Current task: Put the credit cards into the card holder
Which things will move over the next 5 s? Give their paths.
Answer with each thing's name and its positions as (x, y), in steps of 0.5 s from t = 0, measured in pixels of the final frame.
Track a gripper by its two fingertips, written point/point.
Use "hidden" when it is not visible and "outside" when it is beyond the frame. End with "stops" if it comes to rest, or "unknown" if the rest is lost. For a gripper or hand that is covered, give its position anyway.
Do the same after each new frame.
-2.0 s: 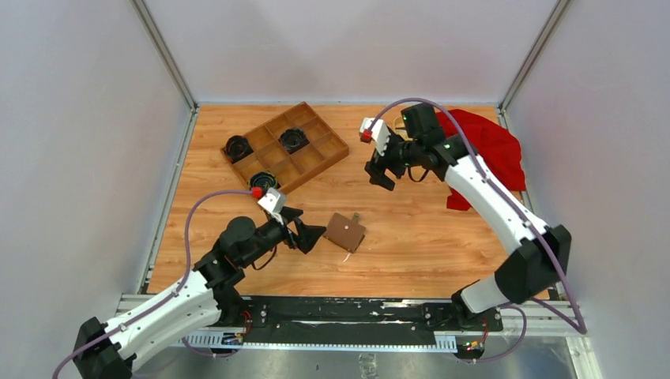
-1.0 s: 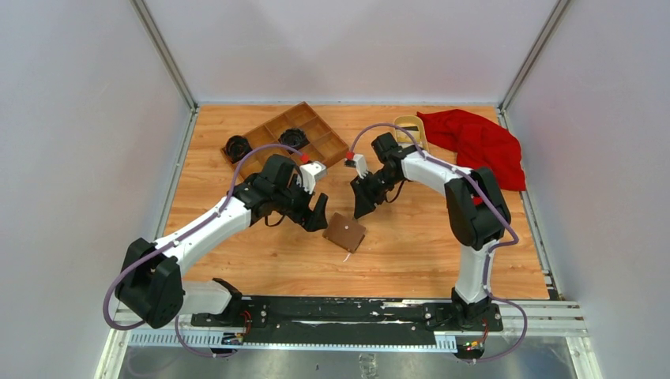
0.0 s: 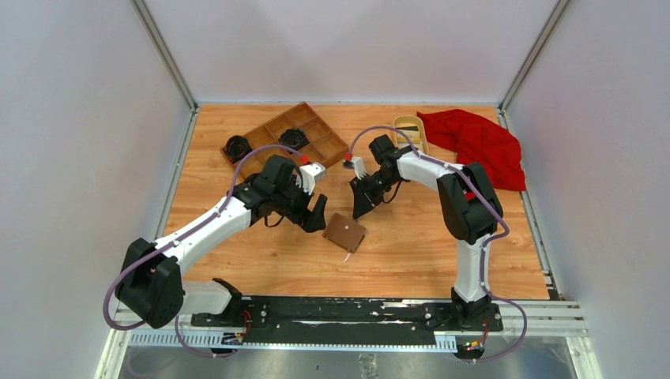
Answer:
robot's left gripper: (308, 212)/(325, 226) (308, 212)/(325, 226) (308, 212)/(325, 226) (310, 222)/(327, 229) (318, 227)/(332, 229) (323, 230)/(333, 231) stops
robot's right gripper: (354, 217)/(356, 215) (356, 214)/(358, 212) (356, 214)/(357, 213) (356, 214)/(356, 214) (352, 217)/(352, 217) (350, 222)/(350, 222) (347, 226)/(347, 226) (347, 228)/(347, 228) (347, 231)/(347, 231) stops

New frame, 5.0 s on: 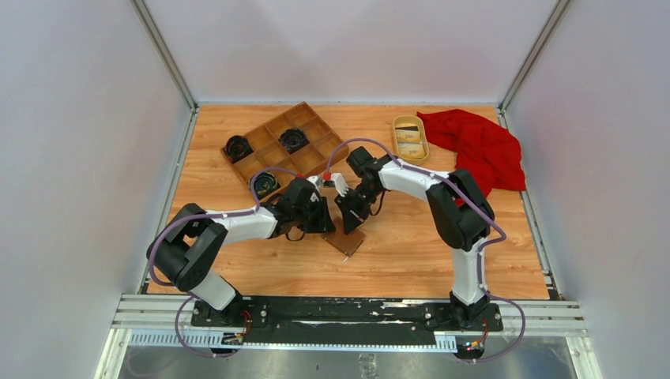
robot's left gripper: (327, 229)/(335, 229) (327, 229)/(335, 229) (328, 228)/(335, 228) (329, 228)/(336, 229) (329, 229)/(337, 229) (323, 224)/(333, 225) (283, 190)/(309, 202) (281, 181)/(306, 193) (273, 179)/(297, 193) (268, 188)/(291, 202) (263, 194)/(287, 207)
robot's right gripper: (345, 233)/(345, 233) (343, 237)/(343, 237) (344, 237)/(344, 237) (346, 237)/(346, 237) (343, 234)/(345, 235) (352, 226)/(355, 218) (391, 194)/(401, 171) (430, 157)/(460, 136) (430, 153)/(460, 133) (431, 155)/(460, 136) (429, 157)/(456, 139)

